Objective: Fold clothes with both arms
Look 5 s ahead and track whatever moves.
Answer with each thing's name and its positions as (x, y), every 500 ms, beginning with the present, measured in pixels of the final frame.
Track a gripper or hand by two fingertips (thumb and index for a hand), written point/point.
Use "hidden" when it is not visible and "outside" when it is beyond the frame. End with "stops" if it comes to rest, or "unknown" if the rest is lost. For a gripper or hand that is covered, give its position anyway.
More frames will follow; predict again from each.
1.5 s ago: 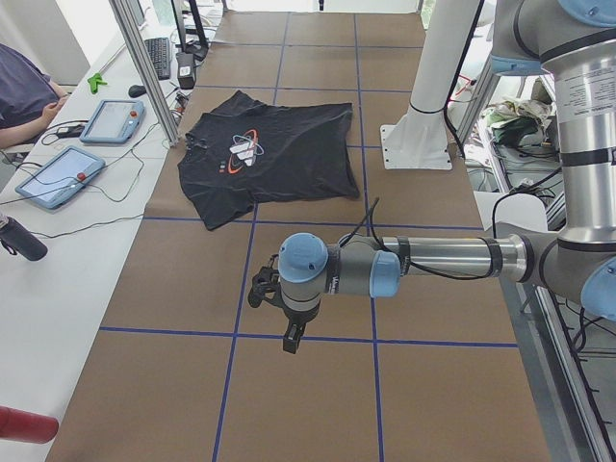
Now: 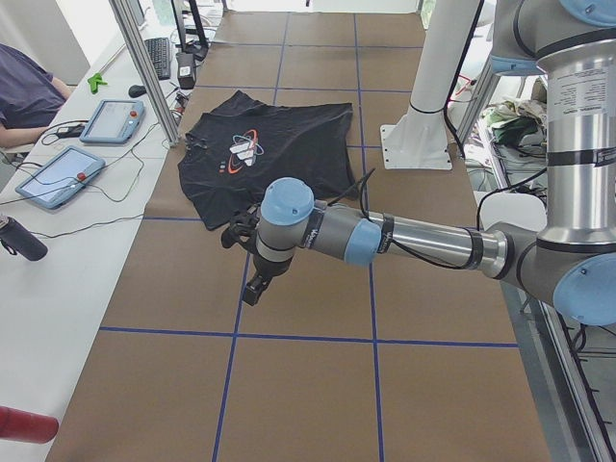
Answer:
hand on the right: outside outside (57, 90)/(64, 96) (55, 90)/(61, 96) (53, 90)/(58, 95) outside outside outside (28, 61)/(22, 55) outside outside
robot's left gripper: (253, 299)/(274, 272) (207, 251)/(237, 233) (179, 217)/(206, 197) (186, 206)/(210, 186) stops
robot's right gripper: (307, 6)/outside (290, 6)/outside (275, 13)/(271, 5) (259, 30)/(256, 23) (241, 55)/(243, 47) (235, 82)/(238, 73) (239, 91)/(241, 83) (238, 95)/(240, 89) (238, 94)/(239, 92) (234, 88)/(234, 88) (226, 87)/(226, 87)

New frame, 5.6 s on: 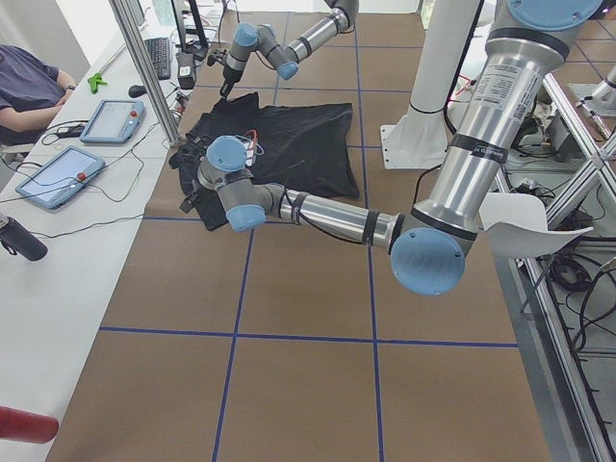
robot's left gripper: (188, 206)/(208, 186) (188, 206)/(208, 186) (188, 206)/(208, 186) (188, 206)/(208, 186) (189, 207)/(209, 187) (187, 209)/(203, 188) (191, 218)/(203, 198) (198, 229)/(209, 211) (207, 229)/(213, 217) (208, 227)/(212, 218) (209, 219)/(209, 219)
robot's right gripper: (223, 100)/(223, 100) (223, 111)/(223, 111) (226, 117)/(226, 116) (225, 120)/(226, 118) (220, 120)/(227, 109) (217, 94)/(223, 84) (243, 59)/(244, 49) (257, 47)/(256, 37) stops

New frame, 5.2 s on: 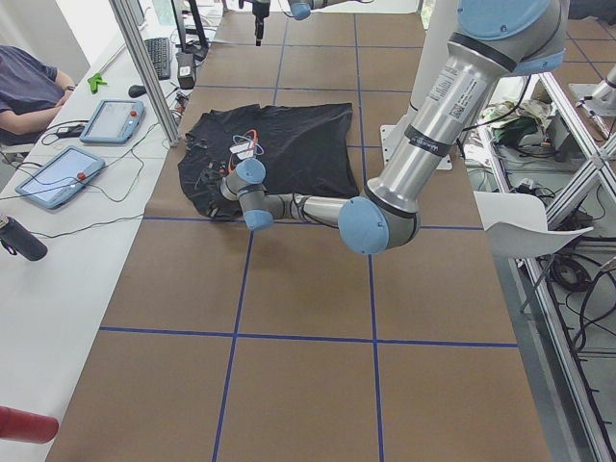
robot's left gripper: (207, 211)/(207, 211) (206, 192)/(206, 192) (209, 165)/(209, 165) (215, 159)/(215, 159) (214, 158)/(215, 154) (217, 157)/(224, 141) (244, 153)/(253, 133) (282, 168)/(291, 147) (316, 184)/(322, 163) (342, 196)/(346, 176) (355, 201)/(357, 182)
robot's right gripper: (258, 46)/(257, 36) (258, 46)/(257, 36) (258, 46)/(257, 36) (258, 46)/(258, 36) (258, 46)/(257, 36) (259, 46)/(261, 38) (278, 59)/(280, 50) (308, 66)/(309, 58) (327, 76)/(328, 68) (335, 80)/(335, 71) (337, 82)/(337, 73)

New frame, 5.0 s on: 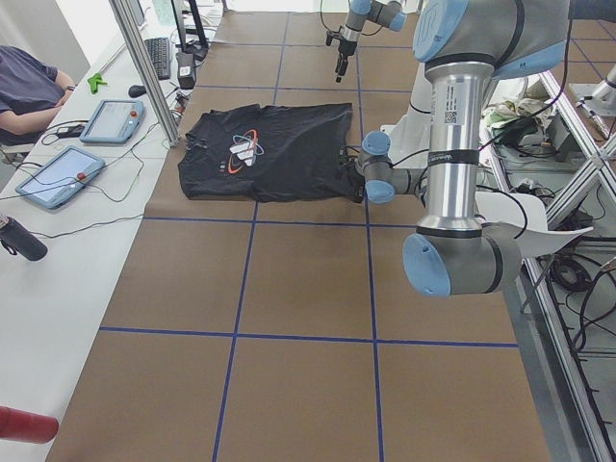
robot's left gripper: (354, 201)/(357, 182) (358, 197)/(358, 188) (357, 194)/(358, 190) (356, 191)/(356, 191) (354, 191)/(354, 191) (352, 190)/(352, 190) (351, 191)/(351, 191) (351, 192)/(351, 192) (351, 192)/(351, 192) (351, 192)/(351, 192) (355, 180)/(355, 180)
robot's right gripper: (337, 82)/(337, 73) (338, 83)/(337, 74) (338, 83)/(337, 74) (340, 86)/(339, 77) (341, 97)/(341, 88) (341, 102)/(342, 94) (345, 104)/(346, 98) (351, 106)/(351, 101) (352, 106)/(352, 104) (352, 104)/(352, 104) (349, 89)/(349, 89)

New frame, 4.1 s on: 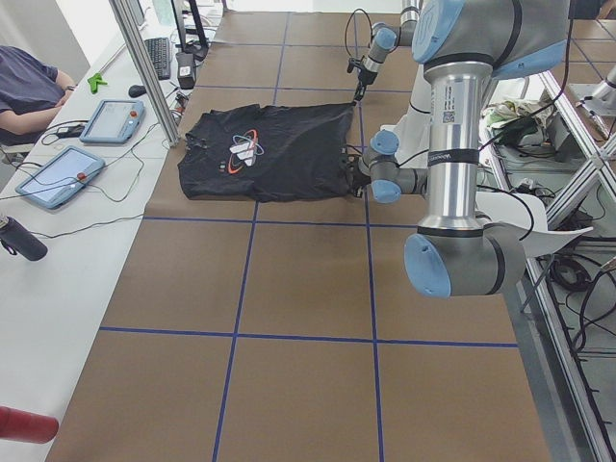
black printed t-shirt: (269, 154) (273, 150) (277, 147) (287, 143) (301, 139) (294, 140) (283, 142) (275, 141) (272, 141) stops
robot's left gripper: (351, 192)/(351, 192) (351, 191)/(351, 191) (358, 174)/(358, 174) (368, 155)/(368, 155) (377, 151)/(377, 151) (347, 148)/(347, 148) (296, 146)/(296, 146) (265, 140)/(265, 140) (241, 144)/(241, 144) (228, 160)/(228, 160) (224, 180)/(224, 180)
robot's right gripper: (352, 105)/(352, 105) (352, 102)/(352, 102) (349, 84)/(349, 84) (366, 66)/(366, 66) (382, 53)/(382, 53) (354, 47)/(354, 47) (321, 47)/(321, 47) (293, 45)/(293, 45) (266, 47)/(266, 47) (248, 68)/(248, 68) (247, 77)/(247, 77)

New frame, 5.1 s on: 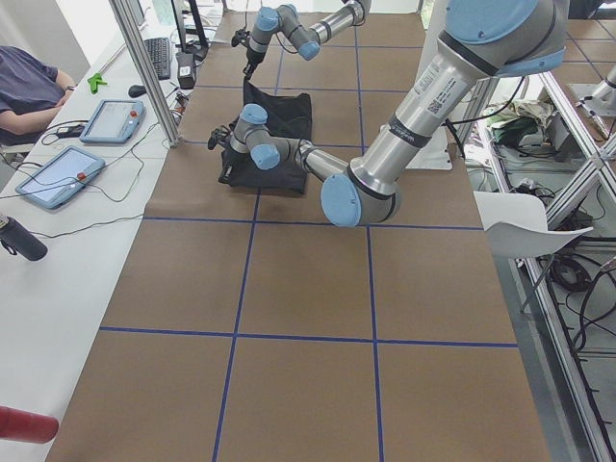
robot's left gripper: (225, 181)/(225, 181) (222, 179)/(224, 177) (220, 170)/(231, 157) (245, 177)/(256, 159) (280, 192)/(288, 171) (296, 192)/(300, 175) (300, 196)/(304, 181) (301, 196)/(305, 182) (302, 195)/(305, 183) (302, 191)/(304, 185) (301, 188)/(301, 187)
robot's right gripper: (248, 78)/(248, 78) (246, 83)/(247, 81) (241, 80)/(246, 70) (241, 78)/(246, 66) stops

